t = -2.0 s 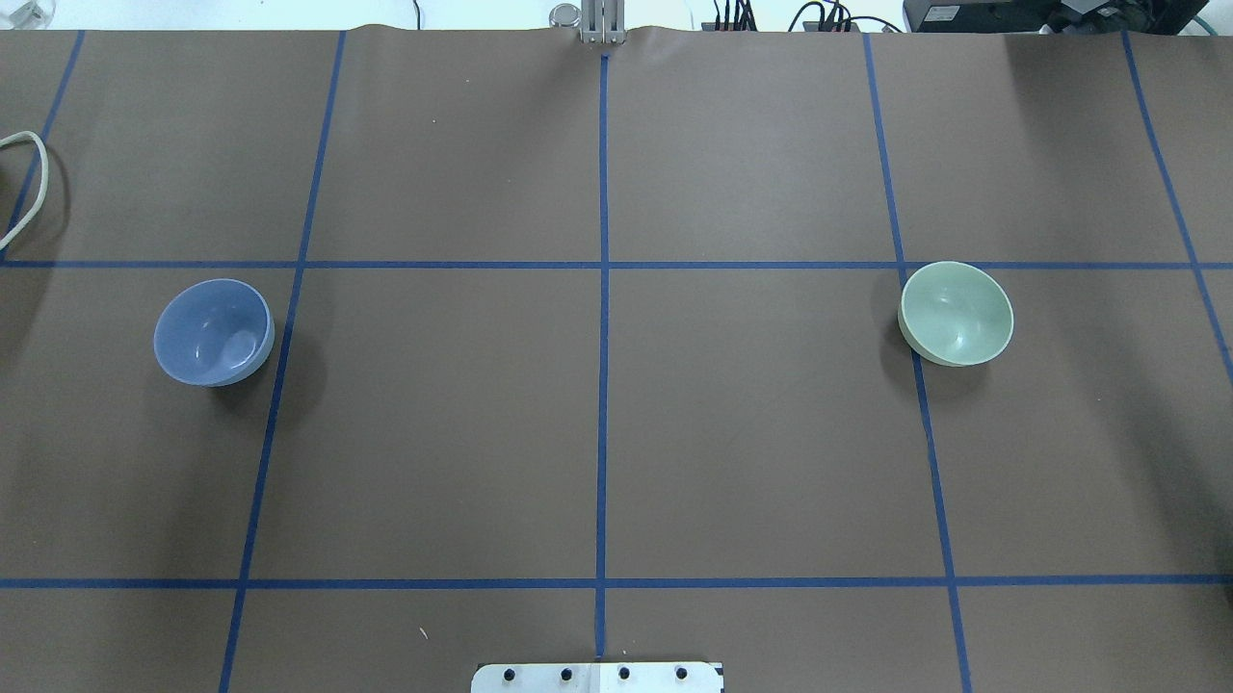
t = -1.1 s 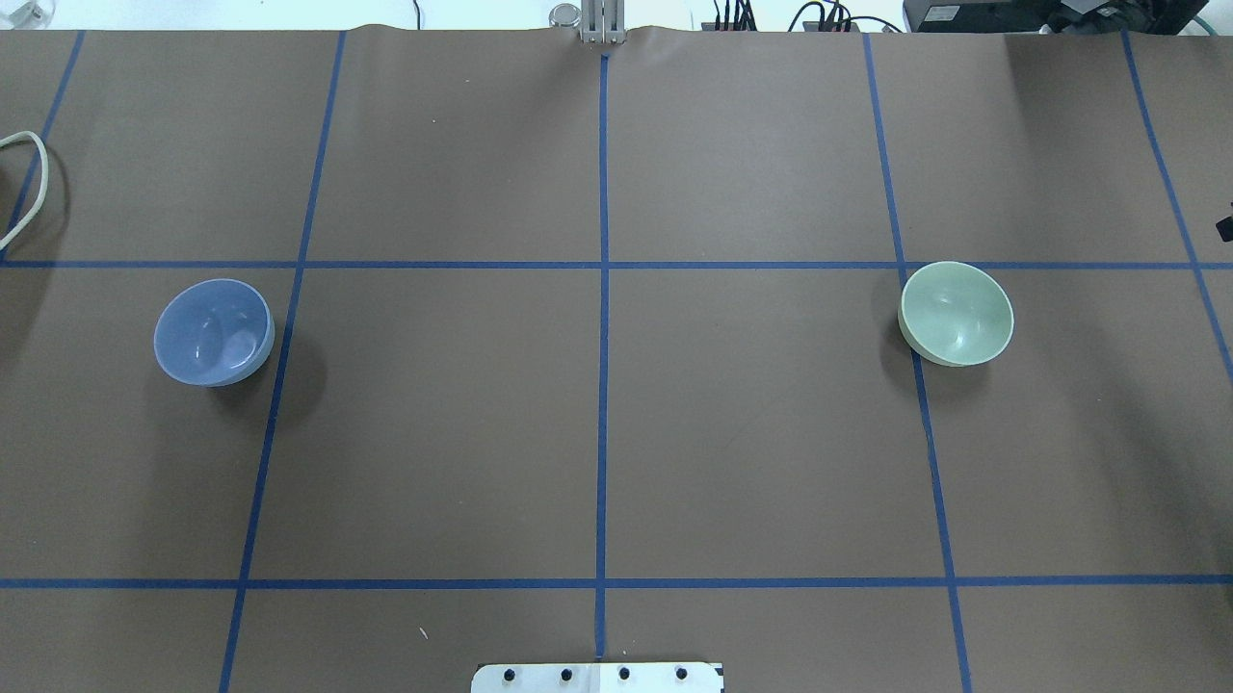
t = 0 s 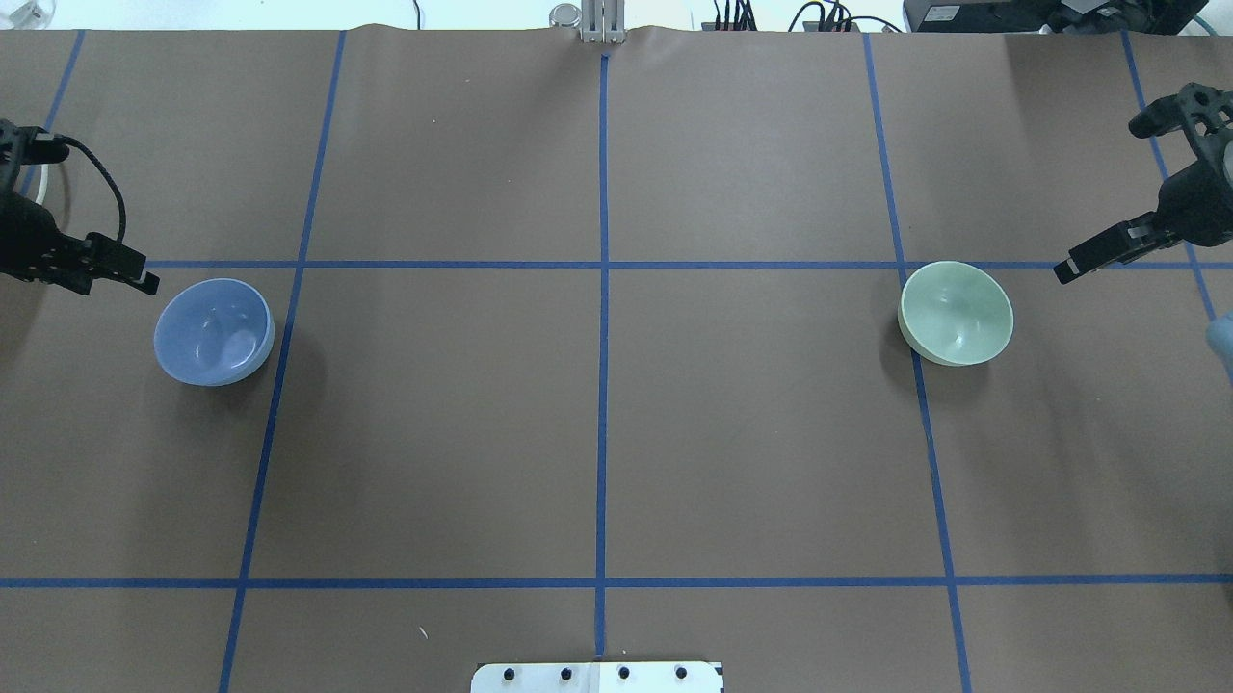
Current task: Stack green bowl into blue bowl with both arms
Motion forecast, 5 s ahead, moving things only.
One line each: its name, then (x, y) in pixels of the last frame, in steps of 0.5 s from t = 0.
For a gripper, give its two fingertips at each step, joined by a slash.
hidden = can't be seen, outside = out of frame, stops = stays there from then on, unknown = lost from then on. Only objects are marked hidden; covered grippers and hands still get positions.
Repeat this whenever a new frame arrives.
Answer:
blue bowl: (214, 333) (214, 333) (214, 333) (216, 333) (217, 333) (224, 327) (241, 312) (351, 315) (461, 318) (569, 322) (587, 332)
green bowl: (956, 314) (956, 314) (956, 314) (956, 314) (956, 314) (957, 316) (960, 321) (911, 293) (862, 266) (813, 239) (760, 244)
robot's left gripper: (93, 291)/(156, 291) (115, 306)/(176, 307) (132, 323)/(186, 324) (140, 331)/(188, 332) (154, 331)/(191, 333) (175, 330)/(182, 330) (196, 316)/(199, 316) (268, 287)/(271, 287) (424, 303)/(428, 302) (528, 345)/(531, 344) (573, 369)/(576, 368)
robot's right gripper: (1059, 279)/(1115, 260) (1038, 309)/(1086, 289) (1010, 328)/(1053, 309) (992, 334)/(1031, 317) (977, 322)/(1011, 307) (982, 317)/(998, 310) (988, 311)/(990, 310) (974, 273)/(976, 272) (911, 236)/(914, 236) (841, 240)/(844, 240) (787, 238)/(791, 238)

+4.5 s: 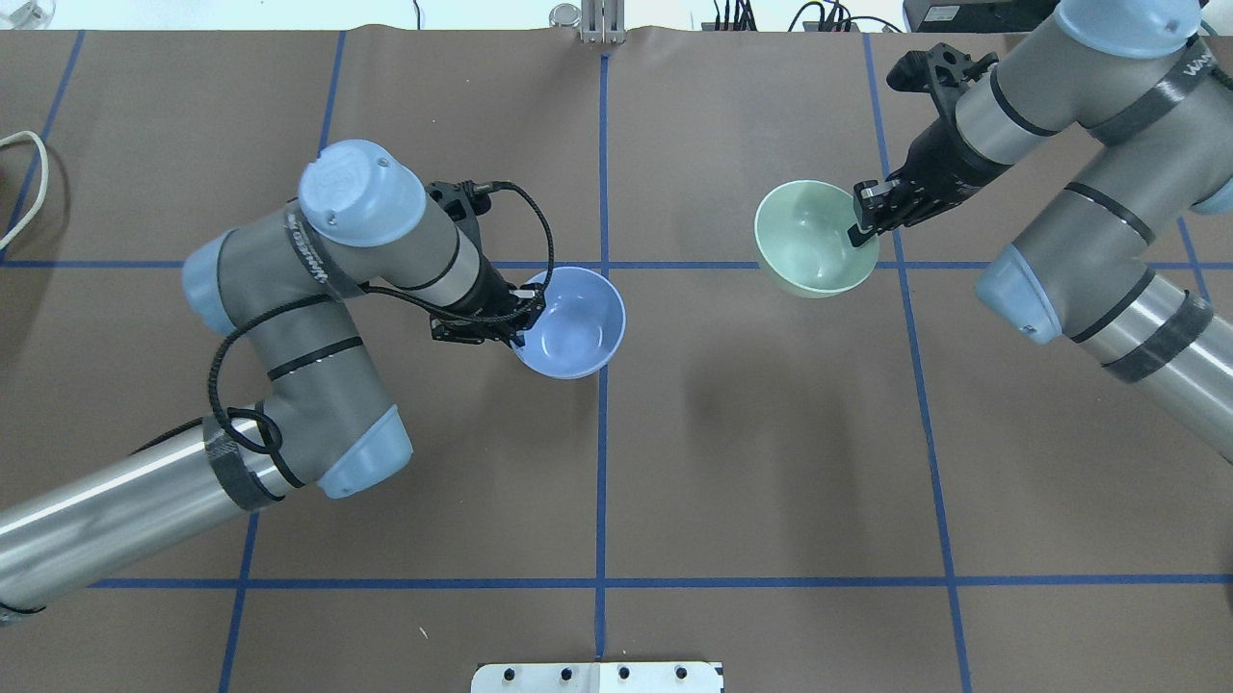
blue bowl: (568, 321) (586, 332) (605, 342) stops
green bowl: (815, 239) (761, 243) (708, 248) (674, 254) (650, 270) (632, 289) (614, 322) (609, 334) stops
robot's left gripper: (525, 344)/(529, 343) (572, 369)/(576, 368) (566, 364)/(570, 363) (544, 350)/(559, 347) (457, 311)/(522, 296) (398, 292)/(465, 280) (373, 279)/(439, 265) stops
robot's right gripper: (842, 240)/(845, 240) (789, 238)/(792, 238) (751, 245)/(754, 245) (723, 258)/(726, 258) (703, 272)/(706, 272) (679, 296)/(683, 295) (659, 323)/(662, 322) stops

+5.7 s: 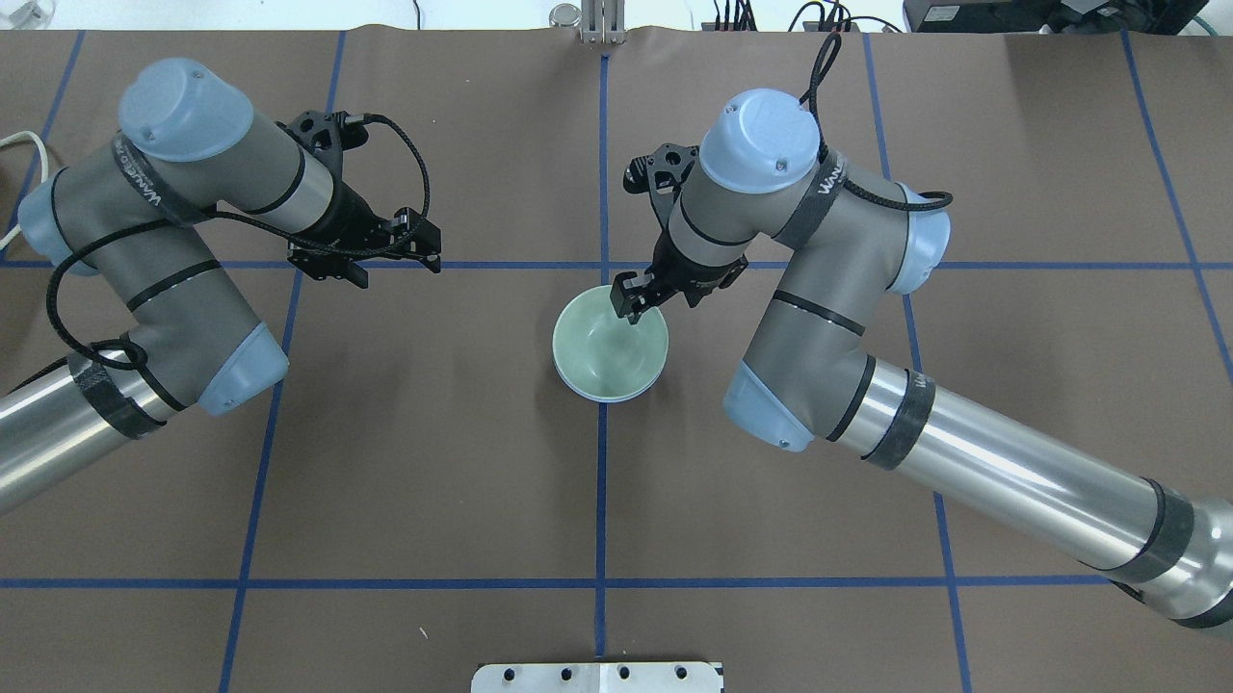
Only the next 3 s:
robot's left gripper: (367, 280)/(433, 266) (334, 241)/(400, 229) (208, 195)/(272, 200) (62, 210)/(126, 221) outside outside outside
robot's right gripper: (636, 321)/(683, 307) (716, 250)/(785, 237) (855, 160)/(929, 155) (998, 157)/(1075, 148) (1141, 171)/(1224, 157) outside outside

